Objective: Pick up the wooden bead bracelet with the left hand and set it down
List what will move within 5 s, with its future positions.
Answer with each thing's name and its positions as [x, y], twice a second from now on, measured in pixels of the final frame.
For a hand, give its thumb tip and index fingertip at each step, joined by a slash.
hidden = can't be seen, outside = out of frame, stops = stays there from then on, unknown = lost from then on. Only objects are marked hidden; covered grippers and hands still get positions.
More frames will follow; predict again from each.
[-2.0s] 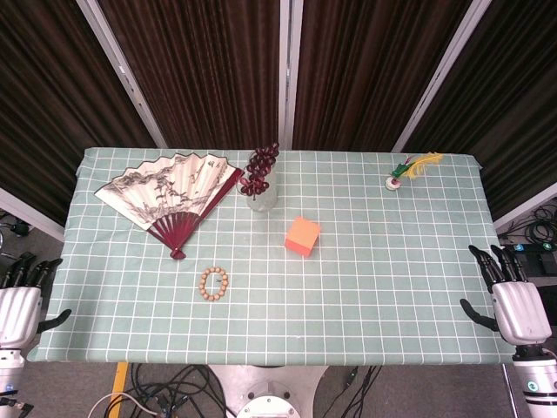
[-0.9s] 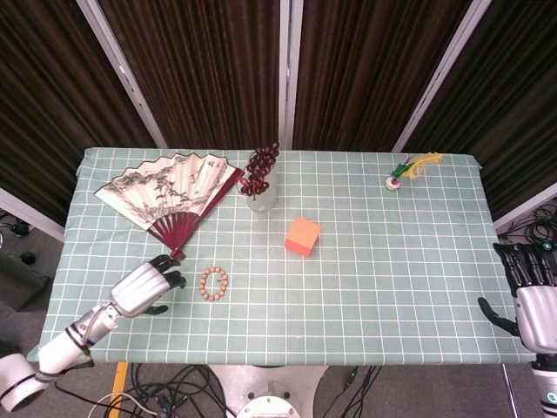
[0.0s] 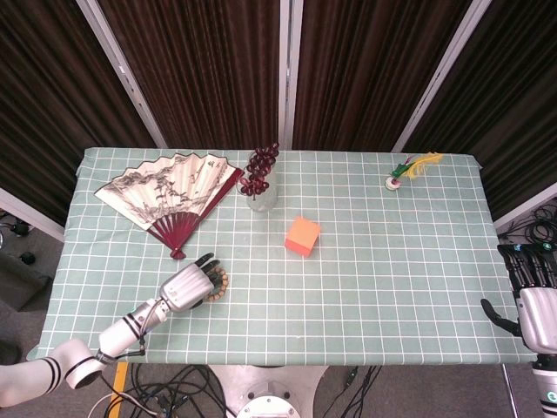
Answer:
wooden bead bracelet: [213, 284] [215, 282] [214, 282] [213, 286] [217, 280] [218, 270] [214, 264] [209, 259] [207, 254] stops
left hand: [204, 300]/[216, 292] [209, 297]/[216, 290] [210, 296]/[215, 290] [213, 294]/[214, 288] [211, 277]/[212, 271] [213, 270]/[220, 272] [210, 265]/[214, 273] [207, 259]/[209, 265] [208, 254]/[212, 265] [201, 251]/[205, 267] [199, 247]/[204, 269]
right hand: [483, 300]/[499, 246] [484, 300]/[500, 246] [483, 300]/[500, 246] [485, 302]/[503, 250] [486, 304]/[504, 251] [491, 303]/[513, 251] [500, 296]/[524, 238] [500, 290]/[523, 230] [500, 292]/[524, 232] [497, 295]/[522, 235] [497, 297]/[522, 237]

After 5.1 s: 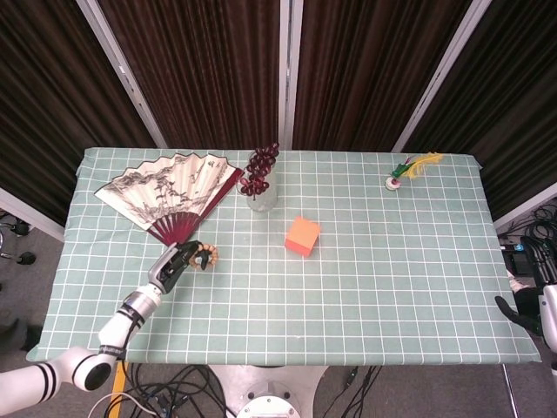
wooden bead bracelet: [204, 256] [200, 256] [200, 256] [205, 257] [207, 256] [209, 256] [207, 256] [207, 256] [208, 255] [209, 249] [210, 246]

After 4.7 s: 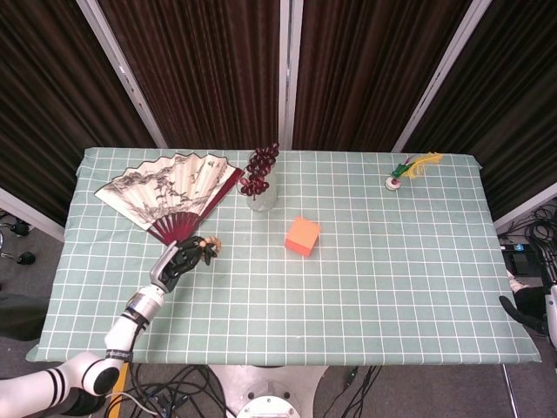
wooden bead bracelet: [209, 246] [211, 246] [212, 248] [211, 249] [207, 246] [204, 246] [205, 243] [208, 240] [218, 248] [245, 275] [247, 275]
left hand: [204, 248]/[208, 265] [201, 244]/[212, 262] [200, 244]/[210, 263] [202, 248]/[205, 266] [202, 251]/[204, 266] [200, 254]/[211, 264] [201, 251]/[217, 255] [205, 251]/[223, 251] [218, 269]/[225, 261] [222, 286]/[211, 261] [157, 262]/[151, 232]
right hand: [501, 297]/[529, 238] [501, 298]/[530, 238] [501, 298]/[530, 239] [500, 298]/[530, 239] [501, 298]/[530, 239] [502, 299]/[531, 241] [503, 300]/[532, 241] [503, 300]/[532, 242] [504, 302]/[533, 246] [503, 303]/[533, 247] [493, 307]/[513, 252]

